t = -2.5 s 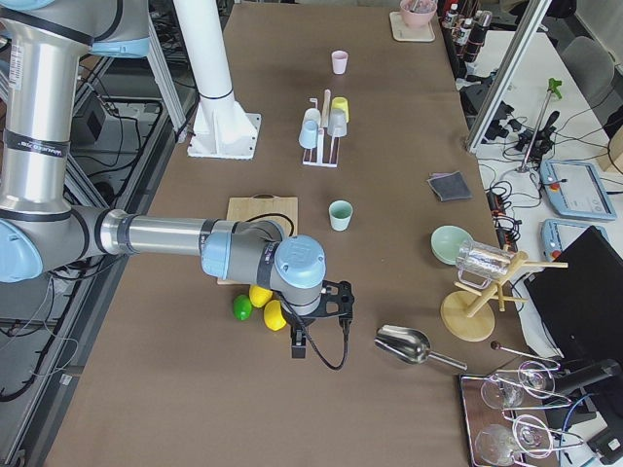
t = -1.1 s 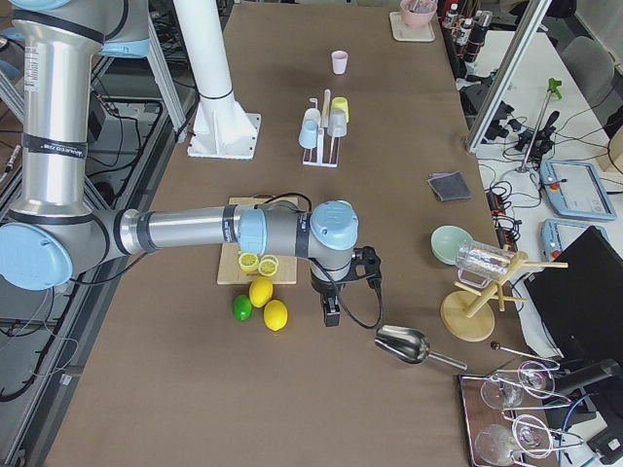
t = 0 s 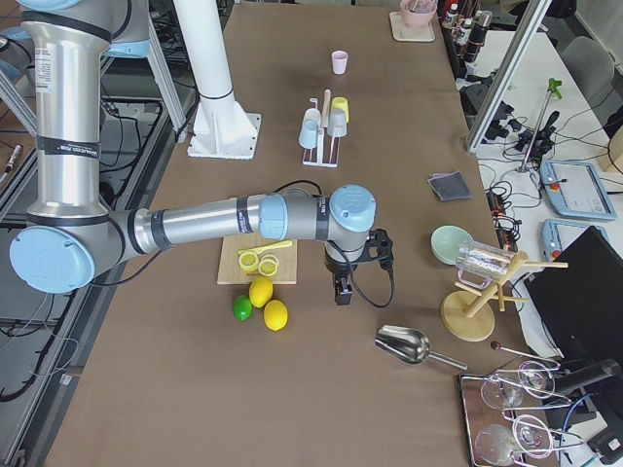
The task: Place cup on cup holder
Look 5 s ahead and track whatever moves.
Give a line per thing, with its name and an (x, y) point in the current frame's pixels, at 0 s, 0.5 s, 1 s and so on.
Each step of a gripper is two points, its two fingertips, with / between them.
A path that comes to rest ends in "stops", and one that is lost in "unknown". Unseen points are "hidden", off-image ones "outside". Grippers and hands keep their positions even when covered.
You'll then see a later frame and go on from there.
robot's left gripper: (361, 0)/(354, 8) (369, 10)/(361, 18) (375, 20)/(364, 28) (378, 20)/(365, 28) (384, 12)/(369, 20) (383, 19)/(367, 27) (383, 24)/(365, 33) (379, 34)/(361, 41) (361, 51)/(342, 54) (354, 60)/(336, 61) (349, 65)/(331, 65)
robot's right gripper: (342, 253)/(349, 283) (350, 224)/(358, 251) (350, 201)/(359, 224) (361, 187)/(371, 207) (349, 187)/(360, 205) (349, 187)/(364, 204) (349, 189)/(366, 204) (346, 194)/(364, 209) (344, 197)/(363, 212) (341, 200)/(360, 216) (338, 203)/(355, 220)

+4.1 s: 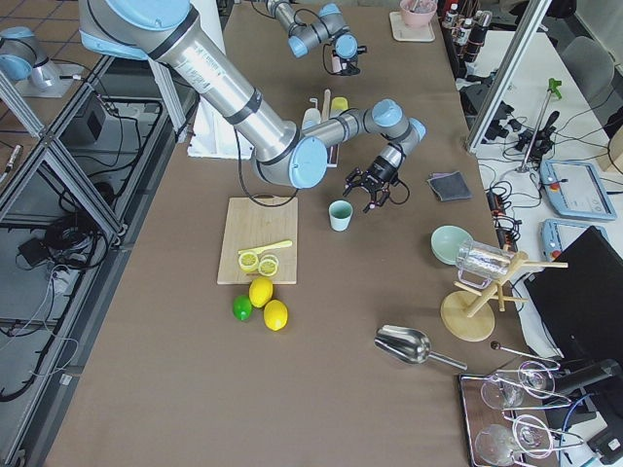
mint green cup: (341, 215) (341, 215) (341, 215) (340, 216) (340, 216) (339, 216) (339, 216) (339, 215) (340, 214) (341, 212) (354, 206)
pink cup: (340, 62) (340, 62) (340, 62) (340, 62) (341, 61) (342, 60) (343, 58) (346, 53) (350, 44) (355, 35) (360, 35)
robot's left gripper: (359, 54)/(340, 56) (353, 61)/(335, 62) (349, 66)/(331, 65) (347, 65)/(329, 64) (347, 65)/(330, 64) (348, 63)/(331, 63) (349, 61)/(331, 60) (347, 58)/(334, 57) (353, 47)/(340, 45) (362, 34)/(348, 33) (370, 28)/(356, 29)
robot's right gripper: (344, 197)/(362, 212) (341, 201)/(359, 217) (338, 204)/(355, 221) (336, 208)/(353, 226) (335, 207)/(350, 225) (334, 207)/(349, 226) (331, 206)/(346, 226) (328, 204)/(343, 224) (326, 208)/(339, 224) (332, 207)/(343, 222) (342, 200)/(355, 214)

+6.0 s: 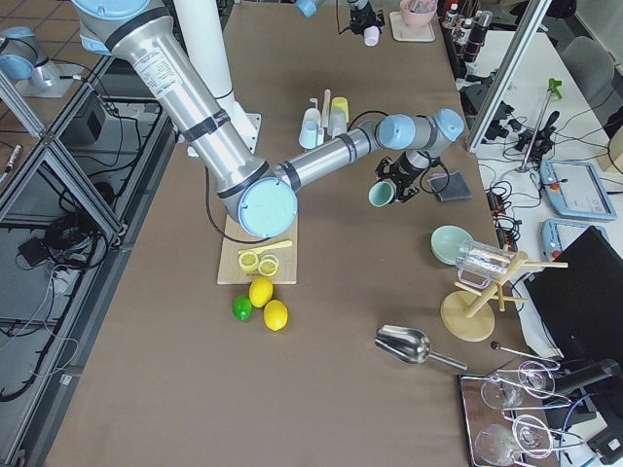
mint green cup: (383, 193) hidden hidden hidden (400, 141) (389, 122) (377, 107) (362, 102) (353, 104) (345, 108) (340, 111)
pink cup: (371, 36) (369, 35) (368, 34) (362, 33) (344, 36) (330, 50) (318, 63) (315, 72) (315, 78) (315, 84) (315, 88)
robot's left gripper: (381, 35)/(367, 41) (384, 33)/(371, 42) (381, 37)/(368, 47) (371, 39)/(358, 48) (352, 39)/(337, 46) (333, 46)/(316, 51) (329, 71)/(312, 74) (326, 78)/(309, 82) (321, 87)/(305, 92) (325, 92)/(308, 96) (324, 95)/(307, 99)
robot's right gripper: (380, 184)/(394, 199) (389, 180)/(404, 193) (391, 172)/(407, 184) (389, 159)/(406, 171) (381, 140)/(399, 149) (372, 121)/(390, 130) (369, 108)/(387, 114) (354, 104)/(371, 108) (340, 105)/(357, 108) (334, 109)/(350, 113) (332, 113)/(348, 116)

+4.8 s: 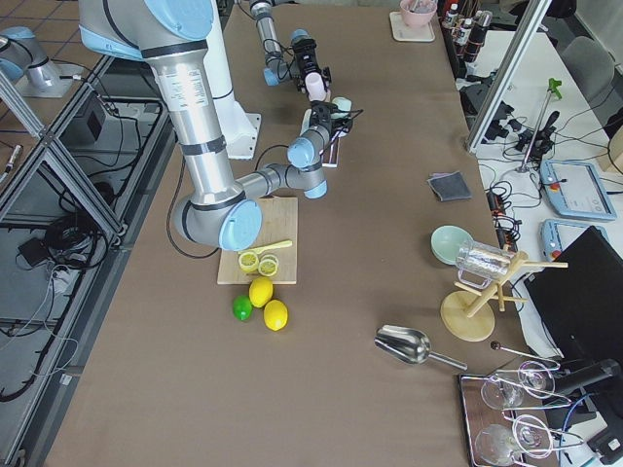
mint green cup: (341, 110) (340, 112) (339, 114) (339, 117) (338, 122) (338, 132) stops
pink cup: (315, 88) (314, 89) (312, 90) (311, 90) (311, 97) (313, 109) stops
robot's left gripper: (325, 93)/(309, 98) (323, 96)/(306, 100) (321, 97)/(304, 101) (320, 97)/(304, 101) (322, 95)/(300, 100) (323, 92)/(300, 97) (326, 70)/(304, 77) (352, 56)/(333, 67) (372, 49)/(356, 62) (376, 37)/(362, 52) (369, 33)/(360, 46)
robot's right gripper: (333, 111)/(349, 115) (331, 114)/(348, 118) (331, 116)/(347, 120) (330, 116)/(346, 120) (325, 116)/(348, 122) (327, 127)/(351, 132) (331, 161)/(356, 169) (344, 199)/(366, 216) (351, 238)/(366, 263) (340, 280)/(343, 312) (325, 311)/(321, 345)

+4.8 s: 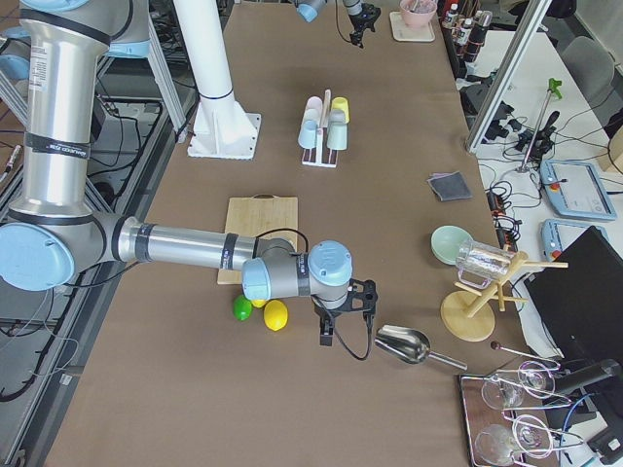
robot's left gripper: (372, 35)/(361, 50) (364, 23)/(358, 33) outside/(346, 7) outside/(339, 2) outside/(338, 2) outside/(338, 2) outside/(339, 1) outside/(339, 1) outside/(339, 1) stops
robot's right gripper: (331, 301)/(329, 335) (320, 307)/(313, 342) (320, 294)/(314, 328) (320, 297)/(314, 331) (327, 304)/(323, 339) (333, 293)/(331, 328) (336, 286)/(334, 321) stops

